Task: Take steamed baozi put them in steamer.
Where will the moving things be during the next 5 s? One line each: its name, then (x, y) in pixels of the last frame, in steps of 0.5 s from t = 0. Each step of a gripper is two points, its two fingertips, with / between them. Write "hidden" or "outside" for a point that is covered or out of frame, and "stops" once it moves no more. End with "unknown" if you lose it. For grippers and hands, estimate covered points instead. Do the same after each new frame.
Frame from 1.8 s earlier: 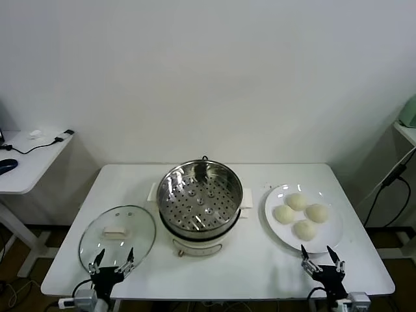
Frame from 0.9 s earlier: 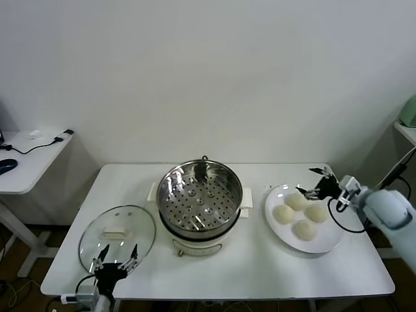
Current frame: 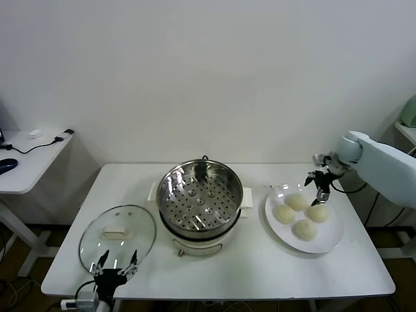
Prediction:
white baozi: (296, 201) (296, 201) (295, 194) (295, 187) (269, 182) (228, 178) (209, 178) (206, 180) stops
robot's right gripper: (307, 187)/(312, 207) (299, 191)/(303, 210) (297, 194)/(300, 211) (297, 184)/(299, 199) (249, 142)/(259, 158) (205, 170)/(224, 178) (198, 175)/(217, 180) (195, 178)/(213, 182) (191, 176)/(214, 182) (233, 150)/(255, 164) (292, 179)/(304, 201)

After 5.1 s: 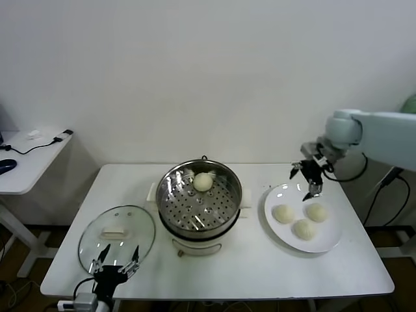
white baozi: (283, 214) (283, 214) (283, 213) (276, 208) (237, 191) (198, 174) (182, 191) (179, 196) stops
robot's right gripper: (295, 186)/(305, 208) (290, 199)/(295, 220) (285, 204)/(287, 224) (286, 197)/(288, 213) (251, 152)/(254, 171) (196, 170)/(198, 190) (182, 184)/(183, 204) (181, 186)/(181, 208) (211, 166)/(215, 189) (292, 180)/(299, 203) (308, 211)/(314, 234)

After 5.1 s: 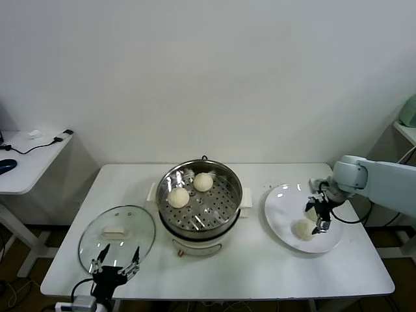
white baozi: (305, 229) (303, 228) (303, 223) (280, 180) (227, 183) (208, 201) (195, 220) stops
robot's right gripper: (308, 213)/(313, 235) (305, 217)/(309, 239) (304, 217)/(308, 235) (276, 166)/(285, 183) (212, 178)/(232, 190) (192, 211)/(213, 216) (181, 218)/(207, 223) (214, 181)/(239, 194) (302, 169)/(317, 191) (324, 194)/(332, 216) (322, 202)/(327, 223)

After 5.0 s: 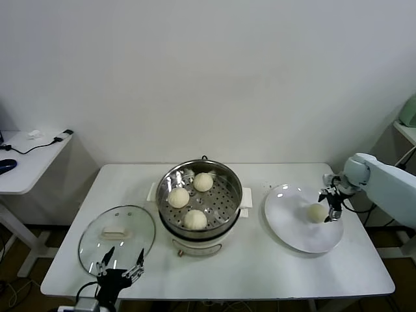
white baozi: (317, 213) (317, 213) (307, 194) (253, 166) (225, 187) (221, 198) stops
robot's left gripper: (114, 247)/(143, 248) (115, 248)/(143, 250) (117, 246)/(146, 248) (122, 239)/(151, 241) (122, 237)/(150, 239) (123, 235)/(151, 236) (121, 234)/(150, 236) (119, 229)/(147, 231) (112, 216)/(140, 218) (108, 212)/(137, 213) (100, 215)/(130, 217)
robot's right gripper: (321, 202)/(326, 223) (318, 205)/(322, 222) (309, 189)/(312, 205) (252, 155)/(255, 173) (225, 182)/(228, 200) (224, 192)/(226, 209) (219, 189)/(221, 211) (218, 142)/(213, 165) (278, 111)/(261, 128) (313, 145)/(291, 153) (327, 211)/(303, 212)

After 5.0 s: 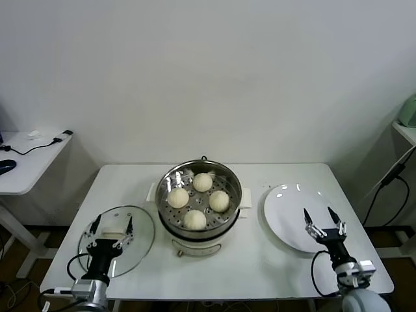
glass lid with white handle: (117, 241) (117, 241) (117, 241) (117, 241) (117, 241) (116, 241) (111, 237) (99, 216) (126, 198) (175, 193) (201, 194)
robot's left gripper: (101, 215)/(131, 216) (84, 214)/(114, 222) (95, 227)/(109, 240) (103, 225)/(112, 238) (103, 218)/(111, 231) (105, 222)/(109, 230) (104, 224)/(105, 225) (82, 202)/(83, 203) (109, 174)/(110, 175) (160, 170)/(161, 171) (192, 170)/(193, 172)
robot's right gripper: (327, 209)/(303, 210) (323, 227)/(298, 227) (318, 226)/(294, 226) (317, 225)/(293, 224) (318, 223)/(293, 222) (315, 222)/(290, 221) (314, 222)/(289, 222) (316, 221)/(291, 220) (322, 223)/(297, 223) (324, 228)/(298, 228) (328, 230)/(303, 229)

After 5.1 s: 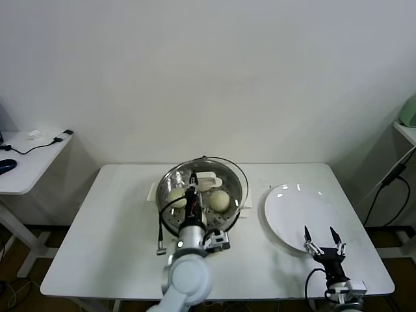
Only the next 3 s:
robot's left gripper: (193, 171)/(194, 172) (193, 174)/(194, 176) (191, 176)/(191, 178) (192, 174)/(197, 185) (160, 166)/(186, 181) (113, 197)/(142, 200) (104, 222)/(132, 222)
robot's right gripper: (329, 230)/(304, 228) (332, 228)/(306, 226) (331, 227)/(305, 225) (328, 226)/(302, 225) (328, 226)/(302, 225) (325, 225)/(299, 224) (321, 226)/(295, 225)

